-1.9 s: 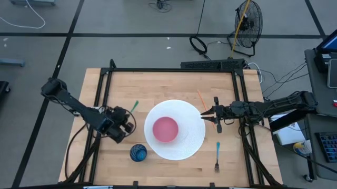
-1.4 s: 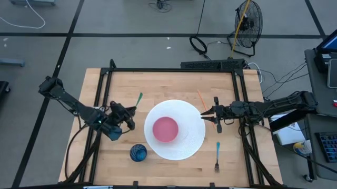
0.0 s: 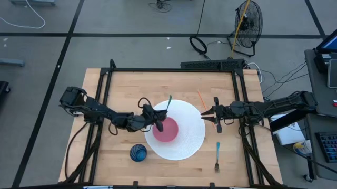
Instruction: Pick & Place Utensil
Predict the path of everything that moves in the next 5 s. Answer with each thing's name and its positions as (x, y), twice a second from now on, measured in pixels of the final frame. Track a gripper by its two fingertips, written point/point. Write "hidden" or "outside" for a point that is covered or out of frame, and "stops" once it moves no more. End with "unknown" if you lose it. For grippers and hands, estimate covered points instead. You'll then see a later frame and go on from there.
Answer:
green-handled gold spoon: (167, 108) (167, 111) (167, 115) (168, 117) stops
robot's left gripper: (167, 111)/(167, 111) (165, 113)/(165, 113) (166, 116)/(166, 116) (167, 121)/(167, 121) (170, 121)/(170, 121) (171, 120)/(171, 120) (170, 118)/(170, 118) (170, 118)/(170, 118) (170, 118)/(170, 118) (171, 120)/(171, 122) (163, 117)/(164, 122)
robot's right gripper: (201, 117)/(201, 115) (201, 117)/(201, 114) (201, 117)/(201, 114) (201, 116)/(200, 114) (193, 118)/(193, 113) (177, 118)/(178, 111) (175, 114)/(176, 109) (173, 113)/(174, 110) (173, 112)/(173, 112) (173, 112)/(173, 111) (173, 115)/(173, 115)

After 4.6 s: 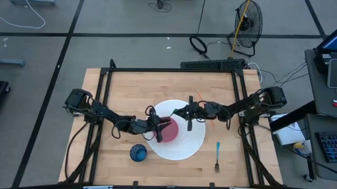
green-handled gold spoon: (171, 117) (170, 119) (169, 119) (168, 120) (166, 120) (166, 119) (166, 120) (166, 122) (165, 124) stops
robot's left gripper: (171, 120)/(171, 123) (158, 115)/(159, 120) (140, 104)/(143, 109) (138, 105)/(140, 109) stops
robot's right gripper: (173, 112)/(173, 112) (173, 114)/(173, 114) (165, 119)/(165, 119) (166, 116)/(166, 116) (166, 115)/(166, 114) (167, 113)/(167, 113) (167, 114)/(167, 114) (166, 115)/(166, 114) (166, 116)/(166, 114) (165, 113)/(166, 110) (170, 111)/(169, 107)

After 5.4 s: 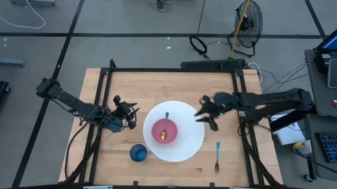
blue-handled fork: (217, 157) (217, 157) (217, 157) (217, 157) (217, 157) (217, 157) (217, 157) (218, 158) (221, 158) (221, 153) (219, 146)
robot's right gripper: (196, 121)/(195, 116) (208, 136)/(209, 132) (208, 144)/(209, 142) (212, 154)/(214, 153) (217, 154)/(219, 153) (216, 153)/(220, 151) (216, 153)/(221, 152) (221, 153)/(224, 153) (224, 151)/(224, 151) (221, 145)/(221, 145) (215, 139)/(215, 139)

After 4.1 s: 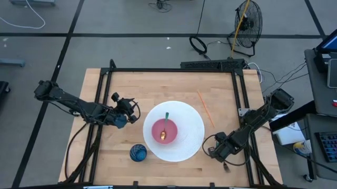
blue-handled fork: (222, 158) (220, 151) (219, 145) (219, 145) (219, 144) (219, 144) (220, 143) (213, 139) (207, 134) (197, 128) (181, 120)
robot's left gripper: (135, 98)/(138, 102) (135, 98)/(138, 102) (135, 98)/(138, 102) (135, 98)/(138, 102) (135, 98)/(138, 102) (135, 98)/(138, 102) (135, 98)/(138, 102) (135, 98)/(138, 102) (135, 98)/(138, 102) (136, 99)/(139, 102) (145, 103)/(148, 107)
robot's right gripper: (225, 150)/(225, 150) (219, 144)/(219, 144) (216, 140)/(216, 140) (216, 141)/(217, 140) (219, 147)/(222, 144) (221, 145)/(221, 145) (222, 143)/(222, 143) (214, 138)/(214, 138) (208, 134)/(208, 134) (196, 127)/(196, 127) (180, 121)/(180, 121)

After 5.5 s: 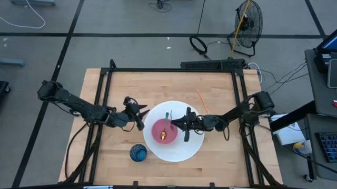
blue-handled fork: (172, 120) (168, 121) (167, 121) (167, 123) (167, 125) (166, 125) (166, 125) (165, 125) (164, 126) (162, 128) (162, 128)
robot's left gripper: (148, 105)/(150, 110) (145, 103)/(147, 107) (144, 103)/(147, 107) (144, 103)/(147, 107) (144, 103)/(147, 107) (144, 103)/(147, 107) (144, 103)/(147, 107) (150, 113)/(151, 118) (156, 114)/(158, 118) stops
robot's right gripper: (171, 121)/(171, 121) (165, 125)/(165, 125) (166, 121)/(166, 121) (167, 124)/(167, 124) (166, 125)/(166, 125) (166, 126)/(166, 125) (166, 126)/(166, 125) (166, 124)/(166, 123) (165, 124)/(166, 123) (165, 125)/(165, 124) (170, 125)/(170, 124)

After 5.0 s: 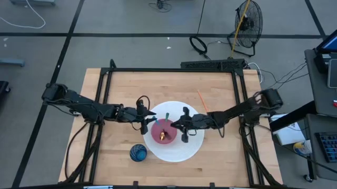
blue patterned cup: (138, 153) (138, 153) (138, 153) (138, 153) (138, 153) (135, 154) (134, 152) (147, 154) (159, 156) (167, 158) (170, 161)
robot's left gripper: (156, 114)/(157, 118) (153, 114)/(153, 119) (143, 128)/(142, 133) (138, 138)/(137, 143) (138, 144)/(138, 148) (136, 145)/(136, 146) (133, 142)/(133, 143) (138, 142)/(138, 143) (156, 144)/(156, 145) (175, 149)/(175, 149) (174, 152)/(174, 152)
robot's right gripper: (170, 125)/(170, 124) (192, 122)/(192, 121) (205, 127)/(204, 126) (205, 130)/(204, 124) (205, 130)/(204, 124) (205, 130)/(204, 124) (205, 130)/(204, 124) (205, 130)/(204, 124) (204, 130)/(203, 124) (205, 130)/(204, 125) (205, 133)/(204, 127)

